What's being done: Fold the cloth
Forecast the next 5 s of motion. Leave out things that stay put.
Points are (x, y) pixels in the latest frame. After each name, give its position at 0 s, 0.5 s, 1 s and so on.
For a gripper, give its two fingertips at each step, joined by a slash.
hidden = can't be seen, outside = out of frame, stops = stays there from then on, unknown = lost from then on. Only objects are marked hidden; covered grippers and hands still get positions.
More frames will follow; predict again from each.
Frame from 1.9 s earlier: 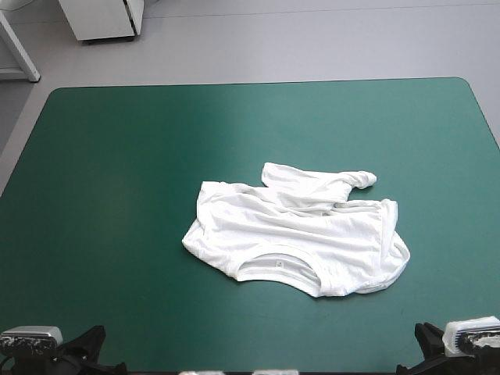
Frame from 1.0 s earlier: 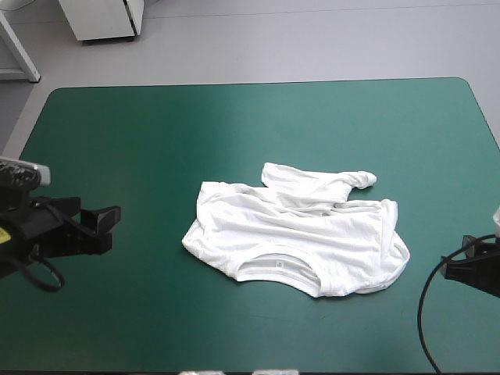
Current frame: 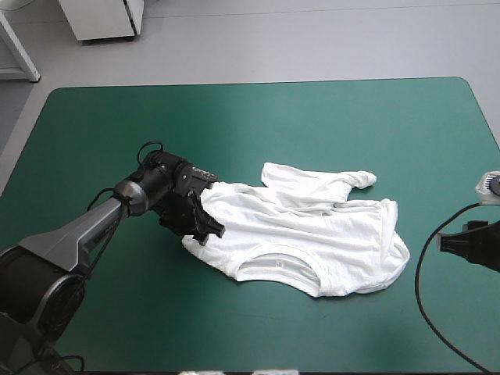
white t-shirt: (300, 231) (300, 231) (300, 231) (300, 231) (299, 231) (297, 221) (288, 180) (278, 150) (264, 179) (260, 213) (263, 236)
left gripper: (200, 229)/(202, 245) (200, 237)/(202, 241) (200, 237)/(202, 241) (200, 237)/(202, 241) (201, 237)/(202, 241) (198, 210)/(200, 214) (170, 127)/(172, 132) (118, 51)/(120, 59) (112, 37)/(114, 46) (150, 70)/(152, 77) (204, 127)/(205, 131)
right gripper: (467, 248)/(468, 223) (459, 254)/(460, 230) (416, 255)/(415, 229) (405, 256)/(404, 240) (394, 258)/(393, 251) (397, 232)/(396, 228) (426, 150)/(427, 144) (466, 75)/(470, 64) (451, 67)/(455, 55) (408, 90)/(411, 81) (359, 133)/(358, 129)

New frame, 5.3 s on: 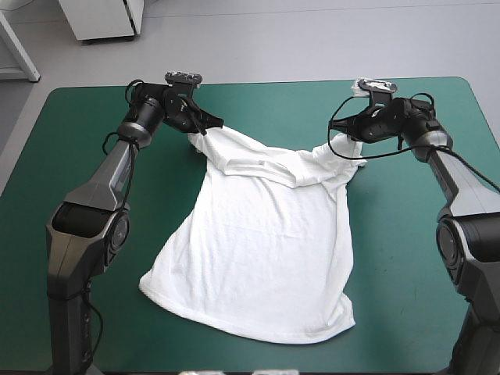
white t-shirt: (262, 237) (262, 236) (262, 236) (262, 236) (262, 236) (262, 236) (262, 236) (262, 236) (262, 236) (269, 204) (276, 167)
left gripper: (202, 130)/(203, 133) (204, 105)/(196, 124) (152, 99)/(144, 127) (136, 213)/(121, 240) (149, 269)/(134, 293) (160, 275)/(148, 298) (162, 282)/(158, 293) (161, 288)/(159, 293) (161, 288)/(159, 293) (158, 231)/(158, 236) (155, 164)/(157, 168)
right gripper: (352, 140)/(352, 136) (349, 131)/(349, 108) (382, 162)/(380, 133) (409, 227)/(408, 193) (410, 229)/(409, 194) (412, 229)/(411, 194) (411, 233)/(409, 198) (373, 275)/(369, 242) (332, 322)/(325, 294) (347, 261)/(344, 241) (374, 181)/(375, 170)

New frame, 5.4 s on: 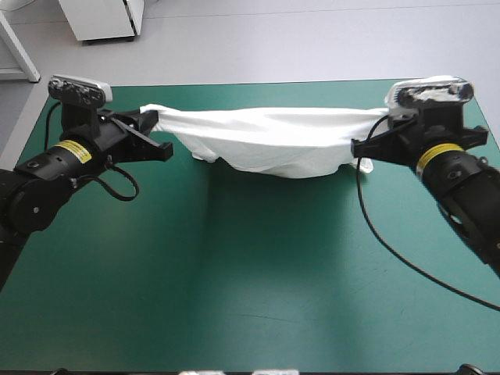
white t-shirt: (281, 138) (274, 108) (269, 90) (280, 77) (287, 28) (287, 60) (289, 101) (290, 130) (287, 168) (288, 193) (291, 202)
left gripper: (152, 112)/(156, 116) outside outside outside outside outside (192, 79)/(196, 82) (188, 146)/(191, 149) (177, 222)/(181, 224) (170, 251)/(173, 256) (179, 201)/(177, 216)
right gripper: (395, 118)/(398, 115) outside outside outside outside outside (369, 106)/(371, 103) (377, 186)/(378, 182) (383, 249)/(385, 245) (391, 276)/(393, 270) (398, 240)/(399, 220)

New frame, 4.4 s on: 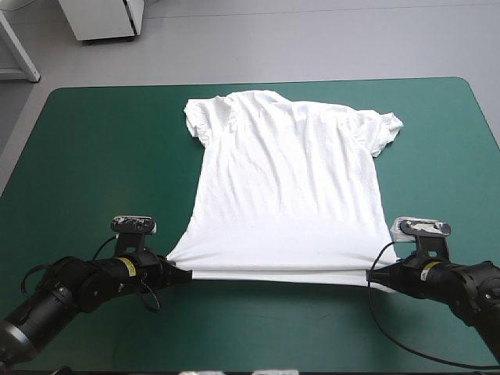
white t-shirt: (287, 191) (291, 201) (294, 209) (294, 209) (294, 209) (294, 209) (294, 209) (294, 209) (294, 209) (292, 203) (287, 180)
left gripper: (168, 260)/(172, 263) (177, 210)/(176, 223) (187, 162)/(181, 184) (196, 161)/(193, 180) (204, 161)/(205, 176) (209, 162)/(211, 173) (208, 167)/(209, 173) (207, 170)/(209, 173) (207, 170)/(209, 173) (203, 151)/(204, 154) (187, 115)/(189, 118)
right gripper: (390, 283)/(391, 279) (397, 247)/(398, 230) (403, 211)/(404, 182) (402, 197)/(402, 168) (400, 182)/(400, 155) (393, 171)/(393, 146) (378, 166)/(379, 144) (364, 169)/(365, 152) (366, 172)/(367, 164) (369, 154)/(369, 150) (384, 119)/(384, 115)

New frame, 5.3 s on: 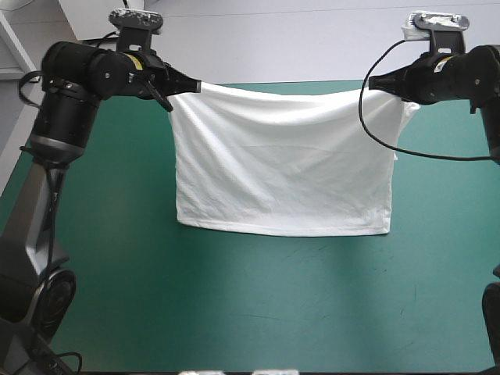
white t-shirt: (284, 159) (279, 126) (286, 75) (287, 102) (286, 148) (286, 182) (285, 198) (284, 214) stops
left gripper: (173, 91)/(175, 94) (157, 40)/(160, 44) (178, 7)/(182, 9) (183, 70)/(187, 73) (183, 155)/(187, 158) (180, 210)/(182, 217) (173, 222)/(169, 238) (166, 233)/(157, 259) (162, 218)/(154, 245) (159, 203)/(152, 231) (160, 202)/(153, 230)
right gripper: (399, 96)/(400, 92) (411, 62)/(412, 58) (402, 17)/(405, 13) (393, 81)/(395, 77) (384, 170)/(385, 166) (381, 228)/(381, 220) (386, 241)/(386, 223) (391, 254)/(390, 226) (397, 234)/(397, 209) (402, 215)/(403, 194) (400, 222)/(402, 209)

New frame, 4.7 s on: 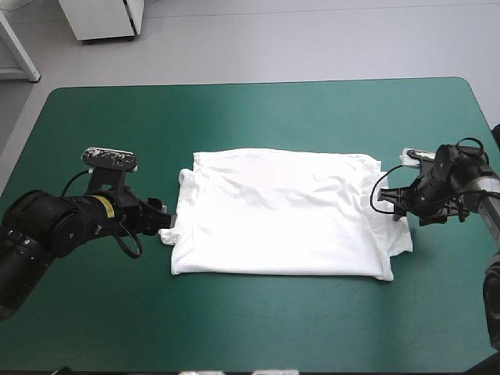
left gripper: (160, 202)/(153, 230) (160, 202)/(153, 230) (160, 201)/(153, 230) (159, 201)/(152, 230) (160, 203)/(153, 232) (170, 218)/(163, 244) (180, 233)/(173, 256) (188, 246)/(183, 266) (190, 258)/(188, 270) (188, 265)/(187, 270) (188, 265)/(187, 270)
right gripper: (396, 220)/(399, 200) (404, 225)/(405, 216) (388, 226)/(388, 222) (353, 222)/(353, 218) (327, 221)/(327, 215) (354, 229)/(355, 213) (381, 236)/(382, 211) (398, 241)/(399, 209) (395, 245)/(395, 213) (381, 257)/(380, 226) (369, 266)/(368, 237)

